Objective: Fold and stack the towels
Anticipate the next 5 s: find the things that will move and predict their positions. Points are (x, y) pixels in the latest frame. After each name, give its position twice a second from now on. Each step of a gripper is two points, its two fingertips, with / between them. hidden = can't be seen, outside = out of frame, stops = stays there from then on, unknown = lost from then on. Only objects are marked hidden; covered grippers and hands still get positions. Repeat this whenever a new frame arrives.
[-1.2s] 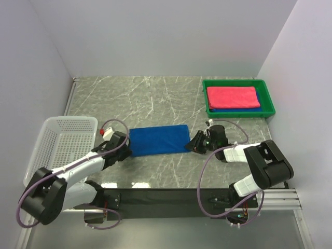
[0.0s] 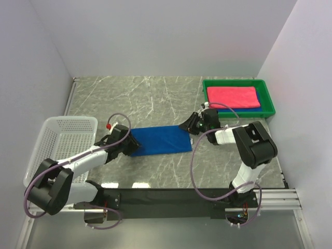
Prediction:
folded blue towel: (160, 140) (155, 142) (151, 142) (151, 142) (151, 142) (151, 142) (151, 141) (151, 141) (153, 141) (156, 140) (173, 126)
robot's left gripper: (138, 148)/(141, 145) (129, 150)/(134, 145) (144, 131)/(160, 127) (171, 148)/(183, 151) (175, 150)/(181, 152) (175, 151)/(175, 151) (176, 149)/(176, 149) (173, 146)/(173, 146) (178, 145)/(178, 145) (169, 145)/(183, 147) (146, 131)/(164, 128)
robot's right gripper: (179, 126)/(181, 127) (185, 124)/(187, 126) (198, 119)/(211, 124) (206, 135)/(219, 140) (205, 138)/(217, 144) (197, 137)/(207, 144) (180, 133)/(187, 142) (171, 132)/(176, 141) (168, 135)/(172, 142) (174, 140)/(174, 141) (186, 115)/(186, 115)

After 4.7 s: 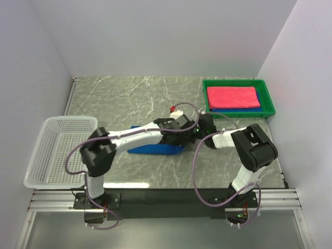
folded blue towel: (157, 140) (180, 119) (204, 99) (217, 93) (223, 93) (226, 92) (229, 93) (230, 95) (231, 97) stops
robot's left gripper: (167, 142)/(184, 143) (129, 123)/(146, 119) (113, 131)/(130, 126) (113, 132)/(130, 127) (113, 132)/(130, 128) (113, 133)/(130, 128) (113, 133)/(130, 128) (114, 133)/(130, 128) (114, 133)/(130, 128) (110, 126)/(126, 121) (66, 122)/(83, 110)
robot's right gripper: (176, 136)/(176, 136) (192, 102)/(192, 102) (218, 85)/(219, 85) (232, 85)/(232, 85) (239, 83)/(240, 83) (241, 83)/(242, 83) (243, 80)/(244, 80) (242, 87)/(243, 87) (252, 87)/(263, 87) (249, 78)/(264, 84) (259, 96)/(278, 106)

